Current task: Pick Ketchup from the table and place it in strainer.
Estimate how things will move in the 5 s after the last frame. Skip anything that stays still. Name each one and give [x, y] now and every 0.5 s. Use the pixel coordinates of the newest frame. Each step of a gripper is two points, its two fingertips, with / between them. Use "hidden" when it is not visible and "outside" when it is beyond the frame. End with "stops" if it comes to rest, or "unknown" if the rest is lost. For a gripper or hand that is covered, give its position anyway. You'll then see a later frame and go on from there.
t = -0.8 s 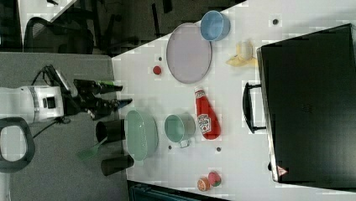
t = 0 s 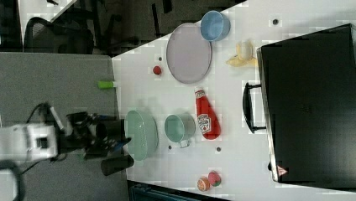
red ketchup bottle: [207, 115] [207, 115] [207, 115] [207, 115] [206, 116] [200, 119] [189, 122] [163, 128] [138, 134] [125, 137] [134, 135]
black robot gripper: [115, 118]/[131, 139] [148, 115]/[160, 128] [181, 112]/[189, 117] [200, 112]/[207, 114] [208, 114]/[215, 117] [202, 117]/[209, 120] [192, 120]/[198, 124] [167, 126]/[173, 129] [143, 132]/[147, 135] [131, 136]/[134, 139] [138, 135]/[142, 138]

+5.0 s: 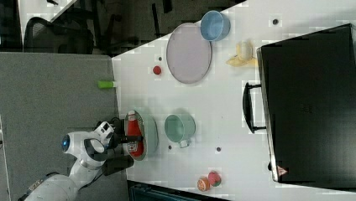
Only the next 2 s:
black robot gripper: [139, 135]/[143, 138] [129, 130]/[134, 134] [126, 121]/[134, 130] [129, 109]/[140, 126] [131, 99]/[146, 122]

